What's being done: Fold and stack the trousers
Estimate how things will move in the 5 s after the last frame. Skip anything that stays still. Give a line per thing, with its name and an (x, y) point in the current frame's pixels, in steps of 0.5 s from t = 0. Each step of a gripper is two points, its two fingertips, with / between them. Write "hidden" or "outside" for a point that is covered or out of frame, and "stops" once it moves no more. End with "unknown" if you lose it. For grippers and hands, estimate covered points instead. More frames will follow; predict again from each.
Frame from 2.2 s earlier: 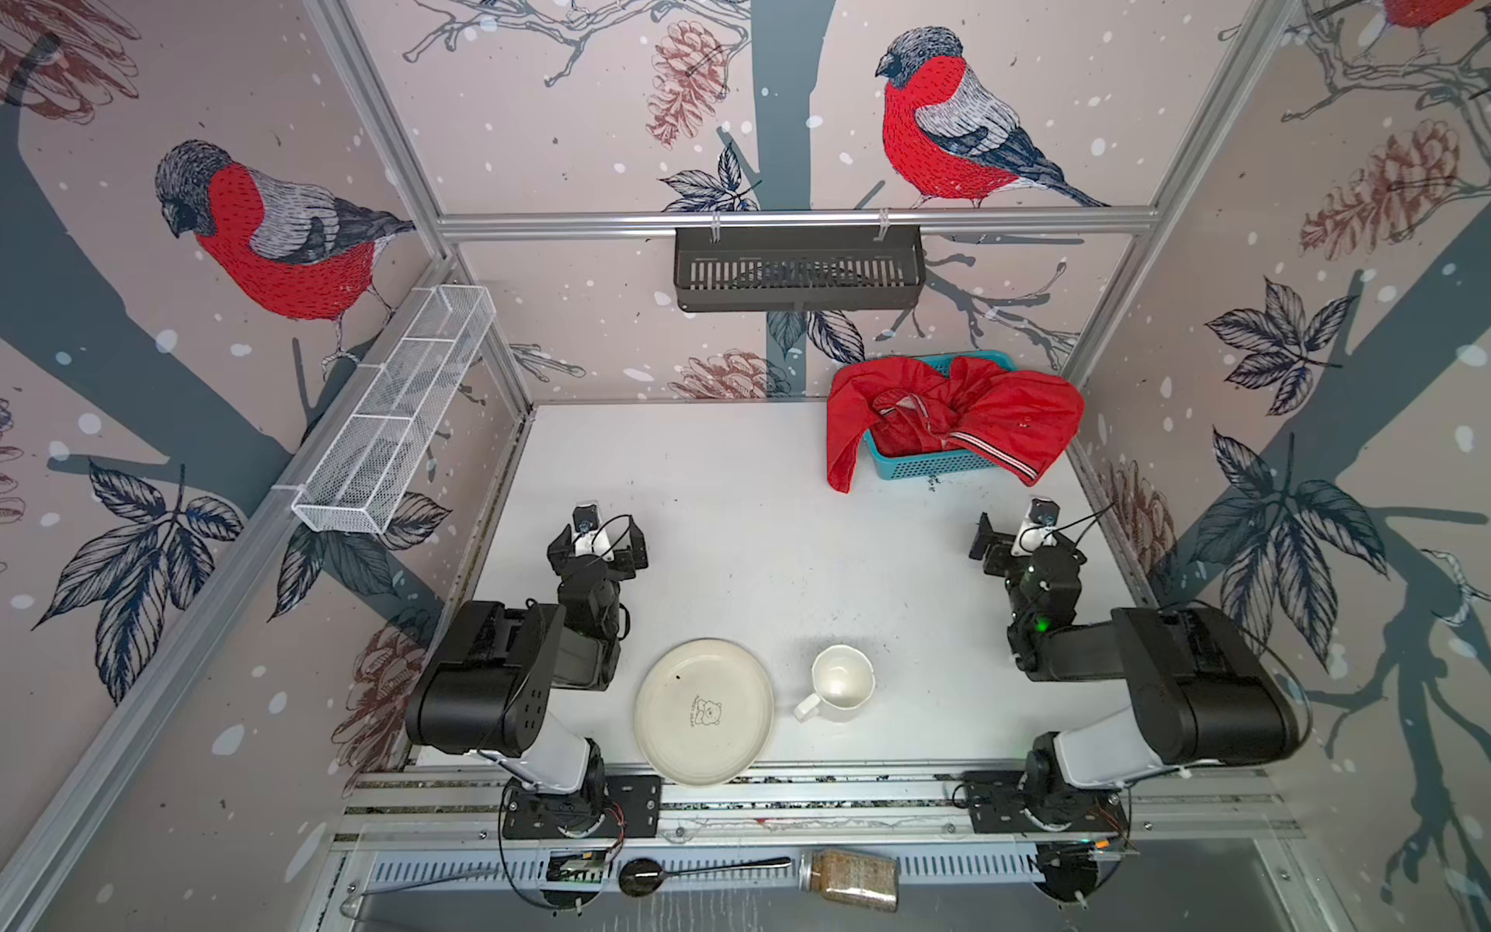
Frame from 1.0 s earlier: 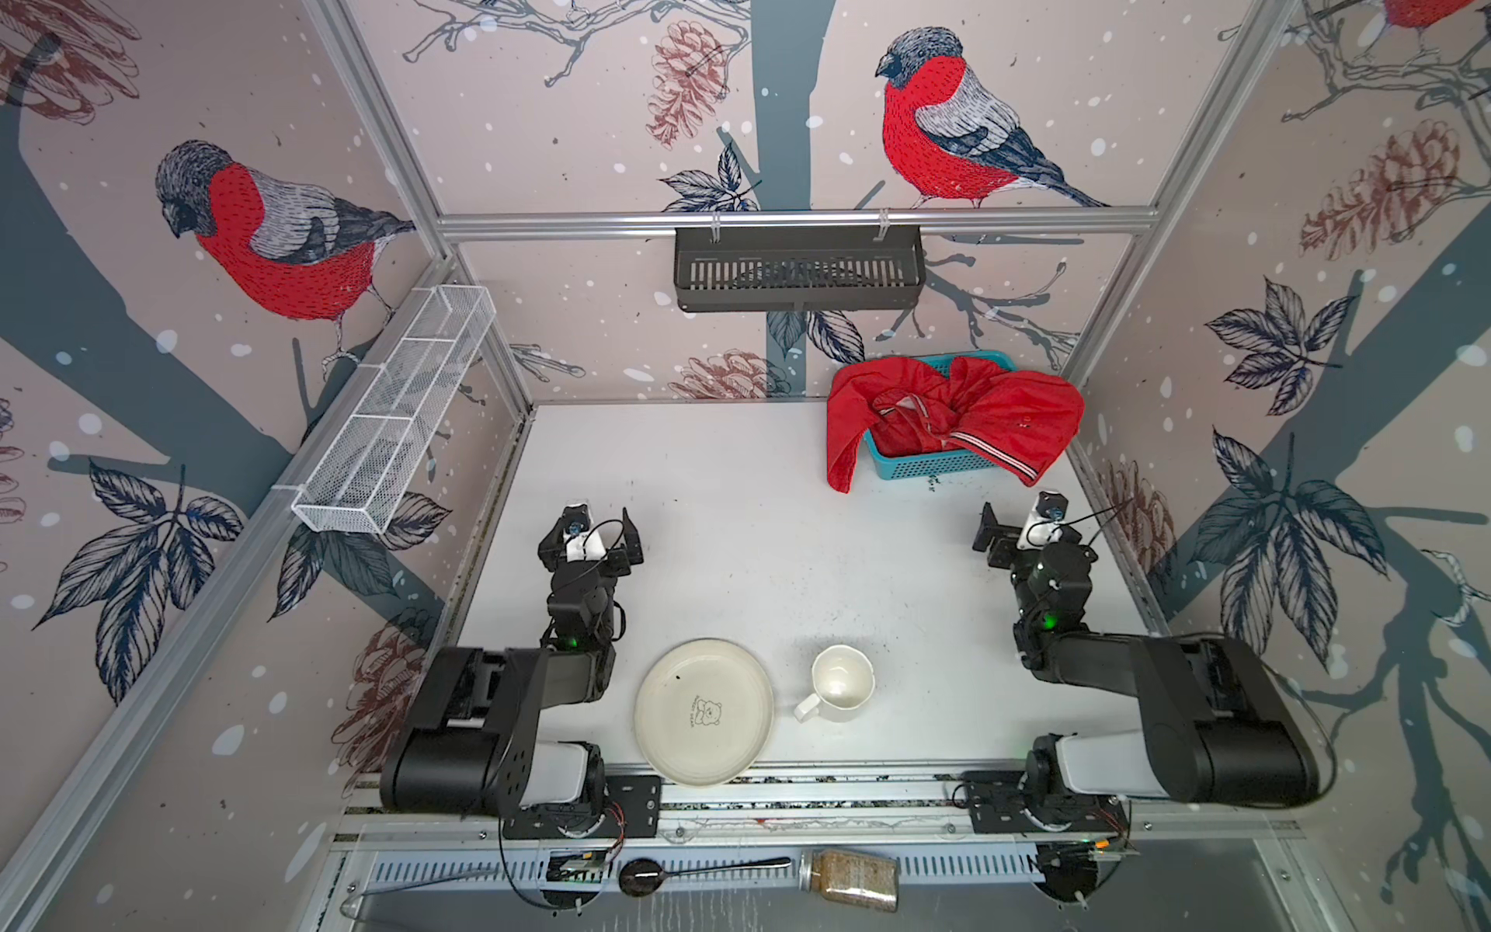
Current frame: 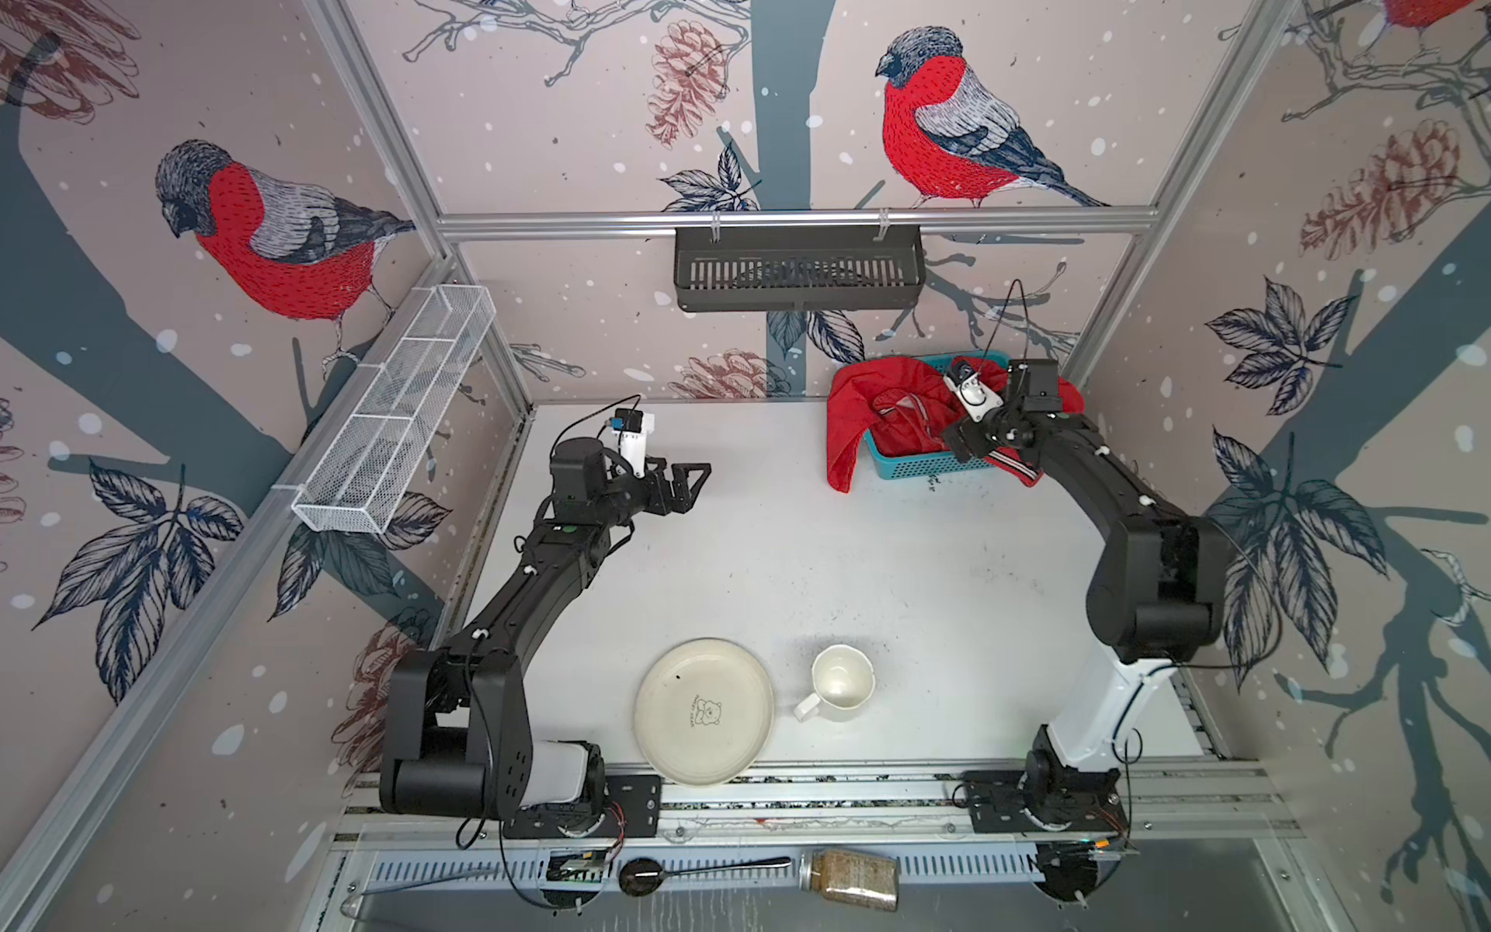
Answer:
red trousers: (953, 412) (957, 409) (961, 405) (965, 401) (997, 373) (906, 361) (790, 387) (861, 480) (888, 502) (895, 518) (894, 517)
robot's left gripper: (668, 461)/(708, 467) (673, 471)/(712, 475) (675, 475)/(713, 479) (675, 475)/(713, 479) (666, 473)/(707, 476) (641, 490)/(685, 484) (619, 494)/(667, 489) (705, 505)/(749, 519) (790, 503)/(831, 528) (819, 500)/(856, 527) (835, 491)/(869, 518)
robot's right gripper: (941, 433)/(983, 405) (915, 434)/(950, 405) (911, 441)/(941, 415) (940, 413)/(945, 409) (961, 301)/(968, 297) (781, 312)/(789, 304) (727, 290)/(738, 280) (915, 404)/(922, 403) (989, 488)/(994, 490) (993, 503)/(998, 505) (984, 509)/(989, 511)

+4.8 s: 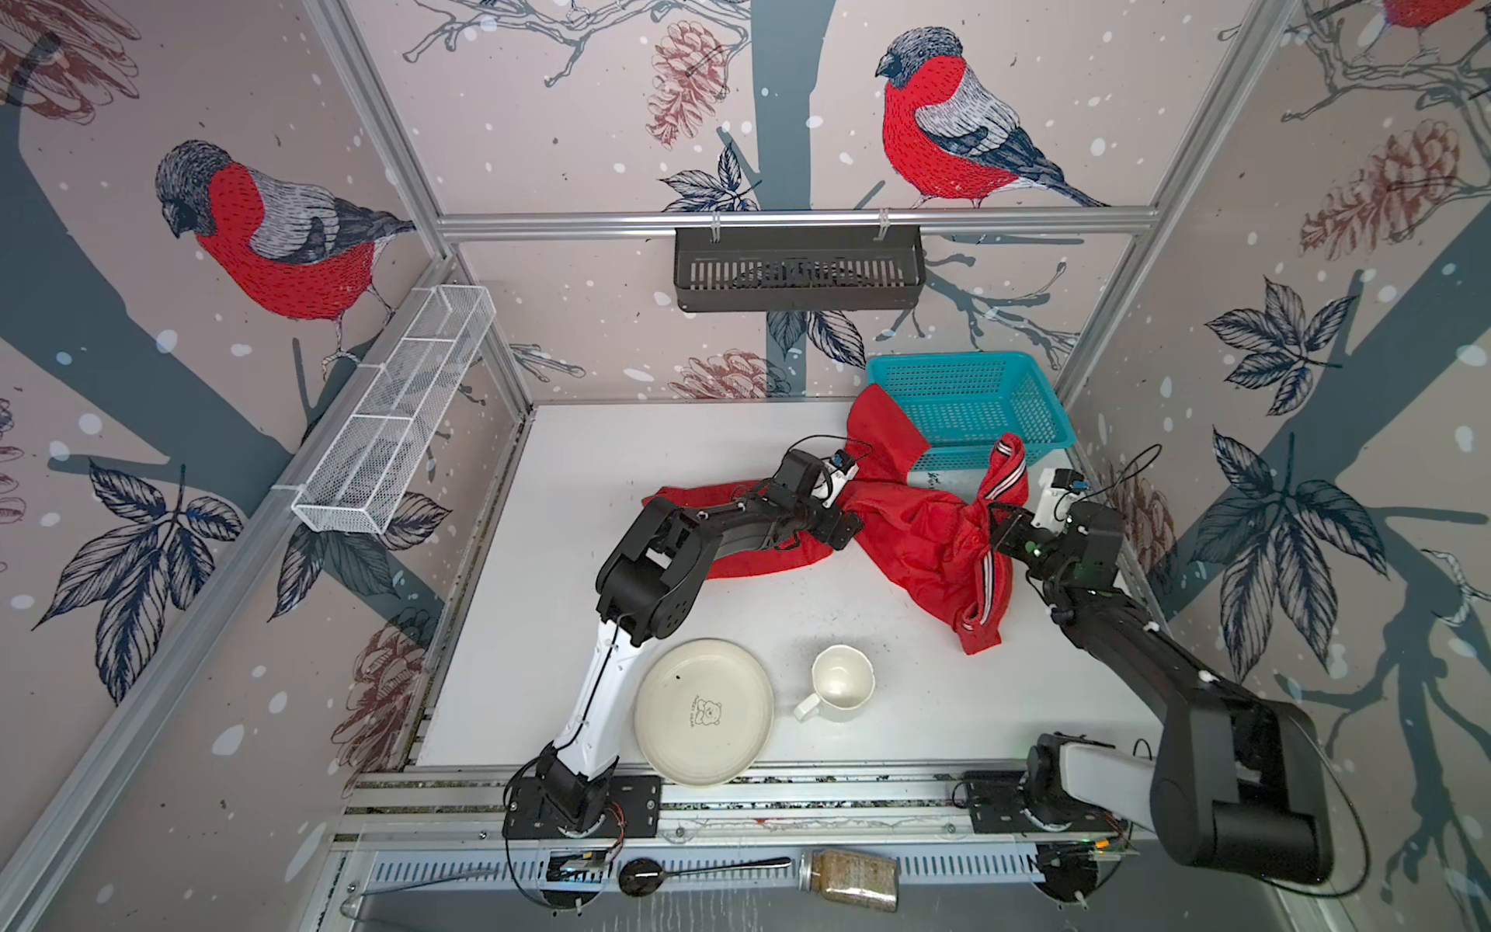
red trousers: (892, 520) (897, 513) (892, 513) (868, 475) (837, 464) (795, 543) (805, 552) (802, 552) (799, 552) (793, 552) (766, 555)
robot's left gripper: (829, 496)/(864, 523) (849, 485)/(870, 502) (843, 491)/(845, 492) (802, 392)/(805, 394) (710, 393)/(713, 395) (733, 508)/(736, 510) (735, 501)/(746, 506) (702, 507)/(734, 523) (684, 542)/(719, 557) (680, 542)/(682, 542) (648, 502)/(649, 502)
robot's right gripper: (987, 506)/(992, 508) (979, 515)/(983, 517) (978, 511)/(982, 513) (975, 443)/(979, 443) (900, 441)/(910, 438) (897, 507)/(923, 512) (937, 543)/(977, 553) (910, 559)/(952, 568) (902, 573)/(937, 578) (943, 568)/(943, 568) (944, 544)/(960, 548)

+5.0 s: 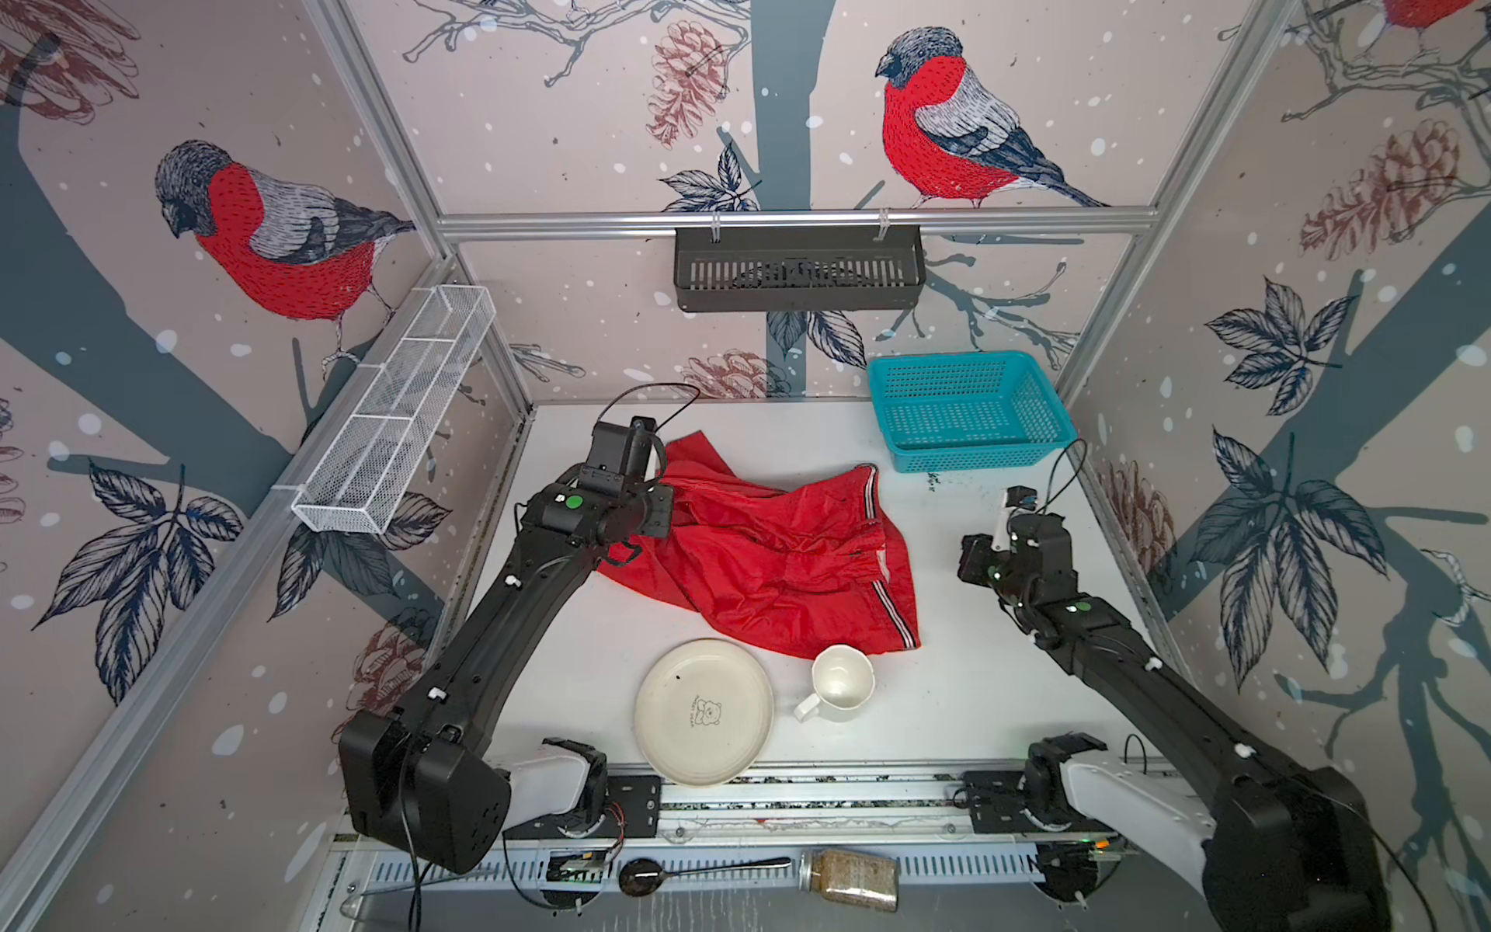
red trousers: (767, 555) (760, 555) (757, 555) (755, 555) (776, 543) (787, 545) (787, 545) (781, 547) (793, 552) stops
robot's left gripper: (649, 500)/(650, 500) (662, 516)/(663, 516) (662, 522)/(662, 522) (659, 520)/(660, 520) (633, 491)/(634, 491) (651, 503)/(656, 504) (629, 502)/(658, 505) (620, 526)/(656, 527) (639, 507)/(681, 510) (675, 470)/(730, 487) (714, 509)/(756, 524)
robot's right gripper: (957, 540)/(965, 543) (882, 589)/(927, 588) (861, 545)/(888, 540) (854, 543)/(855, 543) (930, 517)/(933, 517) (920, 537)/(947, 537) (904, 557)/(949, 557) (906, 559)/(920, 559) stops

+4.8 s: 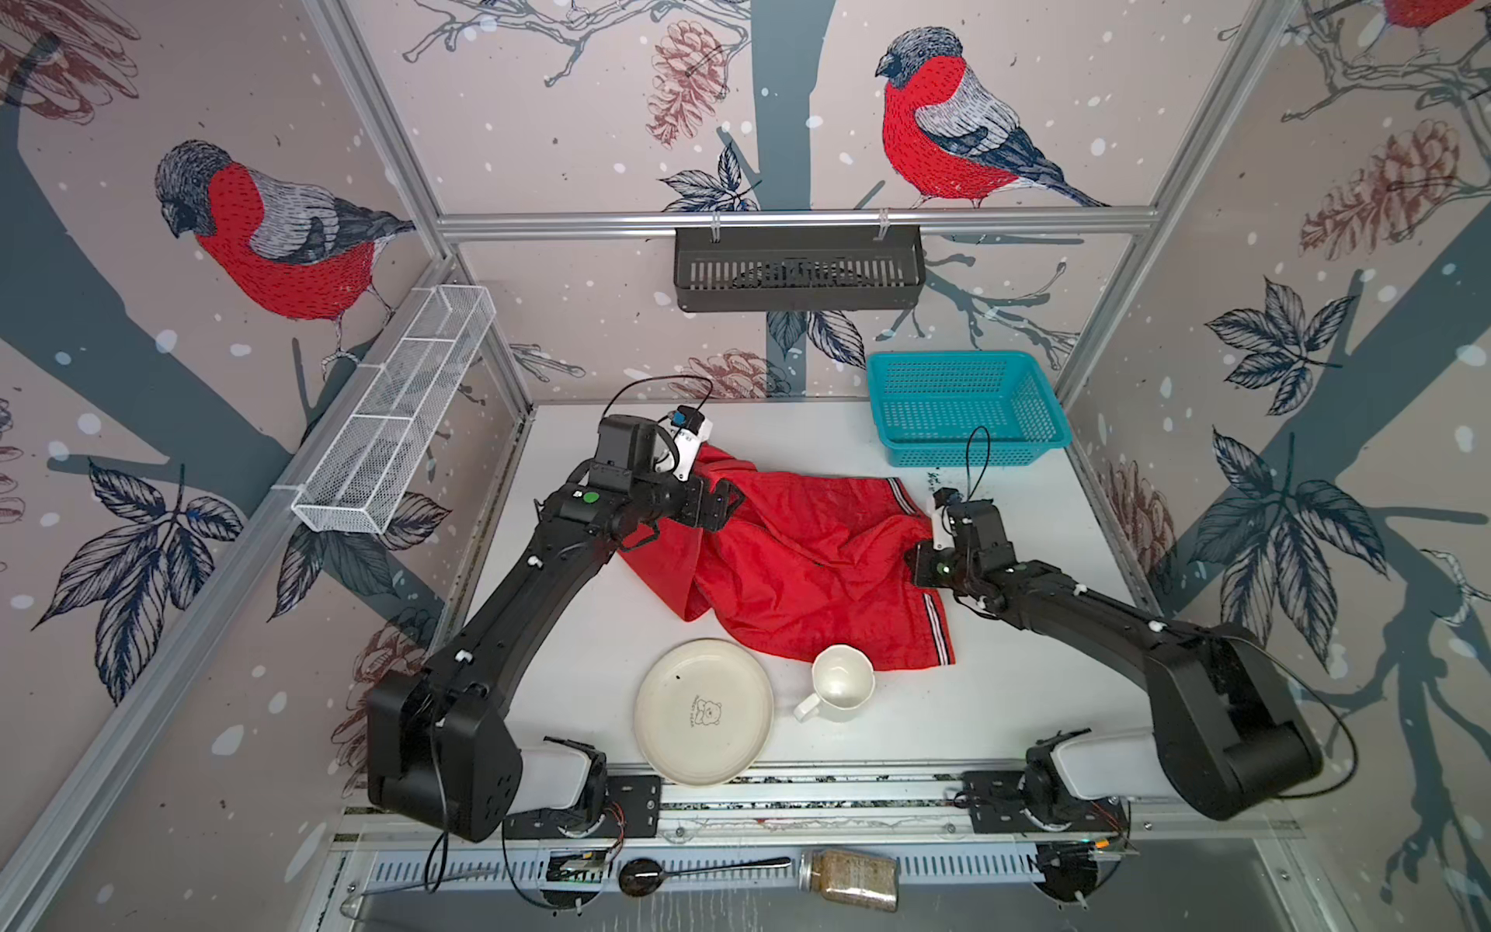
robot's left gripper: (701, 481)/(746, 497) (692, 528)/(737, 545) (652, 558)/(702, 561) (649, 603)/(678, 597) (661, 572)/(662, 572) (575, 477)/(576, 476) (600, 460)/(602, 460) (686, 474)/(693, 475) (641, 454)/(686, 462) (588, 563)/(630, 547) (556, 621)/(583, 590)
robot's right gripper: (905, 554)/(911, 555) (906, 559)/(911, 560) (917, 549)/(923, 550) (930, 549)/(936, 550) (934, 549)/(940, 550) (992, 503)/(999, 504) (1043, 522)/(1050, 524) (1044, 558)/(1070, 571) (1049, 478)/(1100, 501) (972, 494)/(1018, 508) (952, 544)/(996, 558)

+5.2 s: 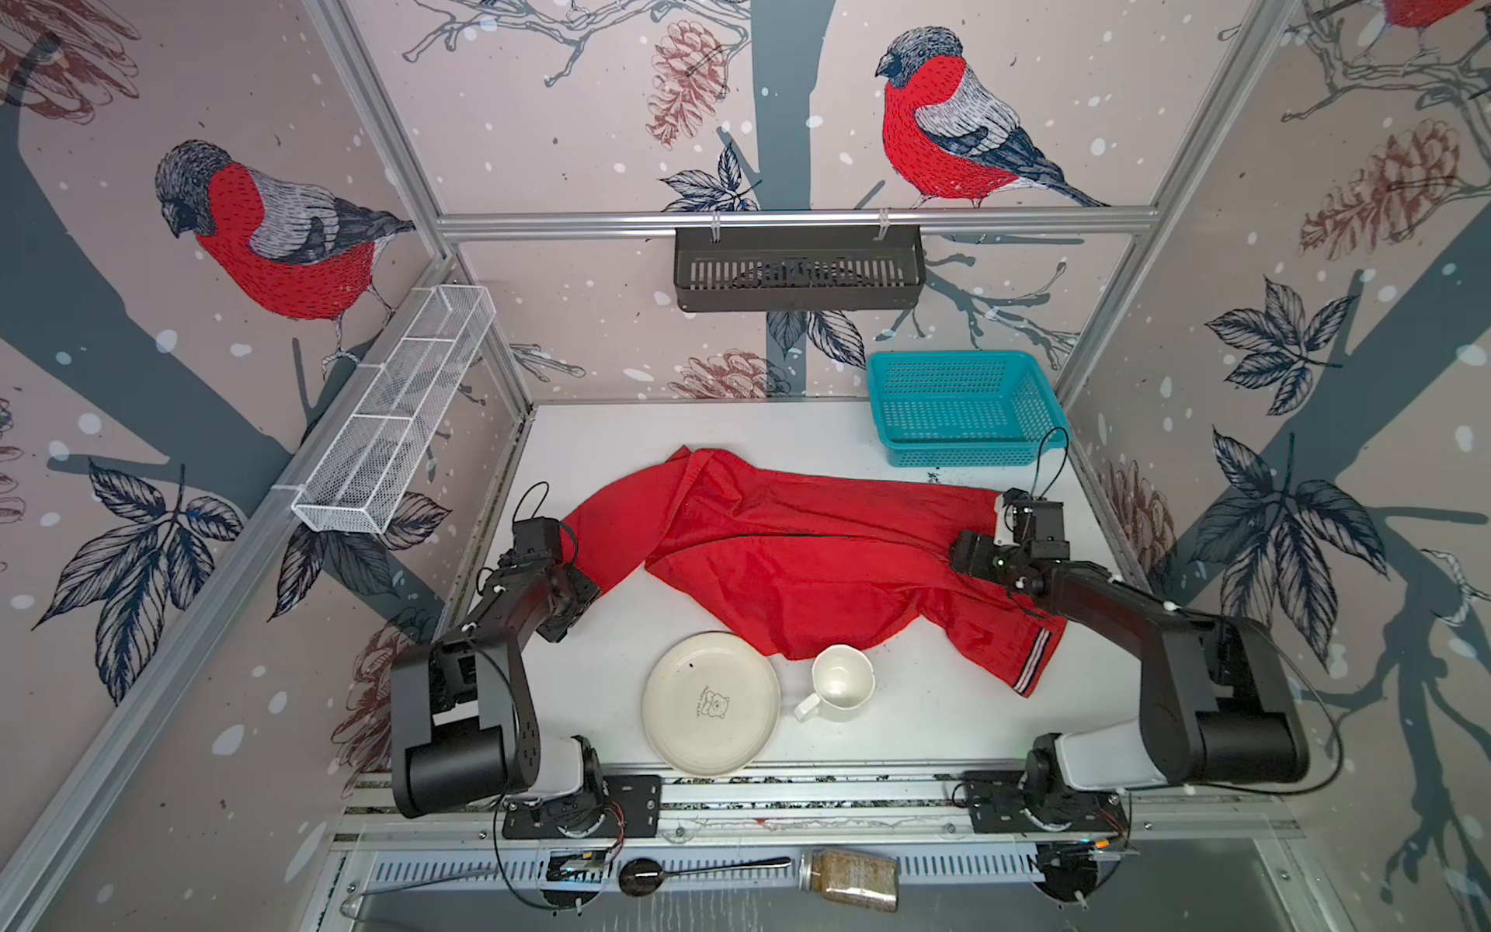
robot's left gripper: (565, 620)/(586, 596) (576, 596)/(577, 595) (560, 557)/(561, 556) (512, 458)/(514, 457) (560, 452)/(561, 451) (553, 438)/(558, 437) (545, 420)/(585, 410) (573, 477)/(611, 468) (582, 482)/(625, 467) (651, 563)/(682, 541) (680, 537)/(682, 536)
robot's right gripper: (953, 546)/(997, 560) (964, 551)/(1007, 568) (966, 550)/(1009, 566) (989, 547)/(1033, 567) (994, 546)/(1039, 566) (1009, 525)/(1054, 547) (1020, 527)/(1064, 548) (1032, 512)/(1074, 532) (1011, 476)/(1060, 494) (1029, 539)/(1078, 574) (1022, 601)/(1061, 645)

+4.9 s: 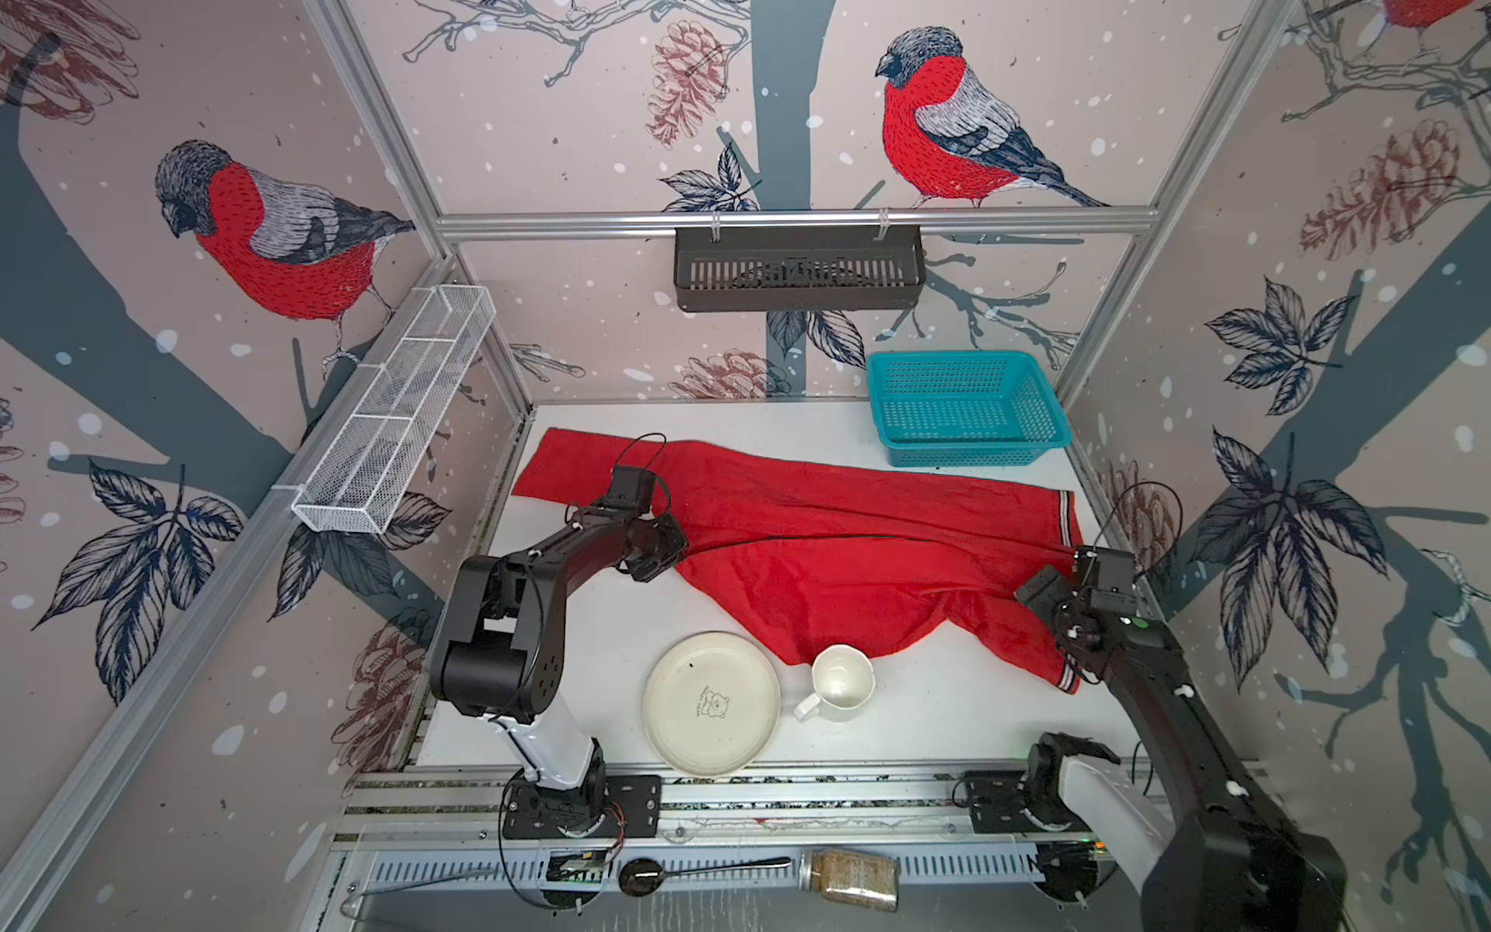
robot's left gripper: (682, 552)/(682, 552) (643, 471)/(644, 471) (657, 475)/(658, 475) (727, 476)/(733, 476) (731, 459)/(765, 464) (714, 410)/(753, 417) (637, 472)/(678, 484) (586, 530)/(622, 524) (624, 503)/(636, 500) (584, 477)/(586, 476) (496, 497)/(498, 497)
robot's right gripper: (1031, 588)/(1072, 635) (1022, 629)/(1055, 670) (1042, 635)/(1073, 676) (1046, 639)/(1077, 681) (1045, 638)/(1077, 681) (1041, 634)/(1074, 677) (1040, 633)/(1074, 675) (1041, 627)/(1077, 668) stops

